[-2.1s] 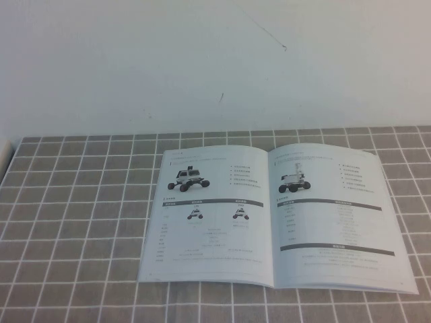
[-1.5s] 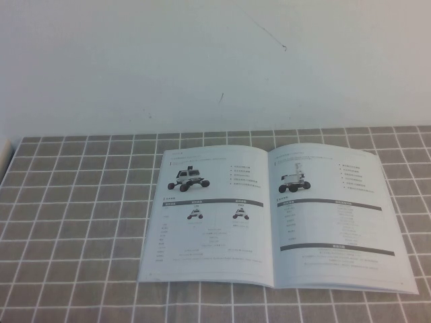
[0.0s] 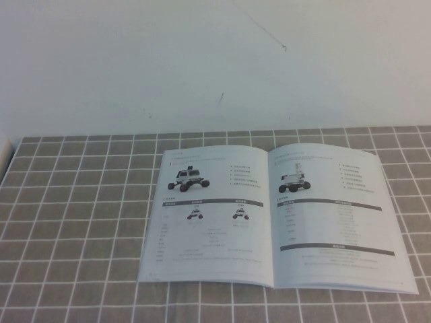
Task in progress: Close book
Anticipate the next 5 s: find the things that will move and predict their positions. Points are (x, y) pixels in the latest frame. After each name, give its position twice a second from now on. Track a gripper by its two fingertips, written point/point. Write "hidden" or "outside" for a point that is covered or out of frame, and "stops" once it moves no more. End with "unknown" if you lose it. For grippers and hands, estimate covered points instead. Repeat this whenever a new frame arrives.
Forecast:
left gripper: outside (82, 242)/(82, 256) (102, 226)/(101, 240) (127, 207)/(124, 221) (146, 199)/(140, 214) (161, 201)/(149, 217) (165, 201)/(150, 218) (163, 200)/(145, 218) (163, 200)/(143, 219) (175, 203)/(152, 219) (177, 203)/(152, 218)

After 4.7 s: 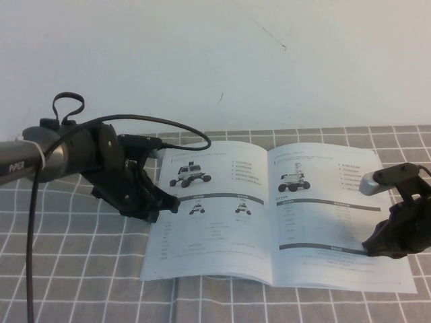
white robot catalog book: (275, 215) (274, 216) (284, 214) (301, 209) (318, 204) (327, 192) (331, 209) (337, 215) stops
left gripper: (179, 205)/(156, 219) (176, 201)/(149, 217) (191, 193)/(170, 207) (220, 182)/(209, 193) (248, 172)/(248, 178) (277, 143)/(277, 150) (288, 83)/(288, 91) (294, 45)/(294, 55) (257, 64)/(251, 76) (102, 50)/(99, 76) outside
right gripper: (363, 244)/(368, 254) (363, 244)/(368, 254) (363, 244)/(367, 254) (362, 243)/(366, 254) (361, 242)/(366, 253) (360, 244)/(366, 256) (421, 180)/(427, 192) (402, 120)/(407, 132) (347, 226)/(353, 239) (394, 142)/(400, 155) outside

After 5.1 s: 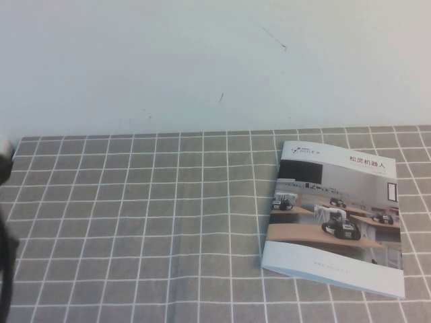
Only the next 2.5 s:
left gripper: outside (20, 255)/(21, 261) (20, 255)/(21, 261) (9, 247)/(10, 255) outside outside

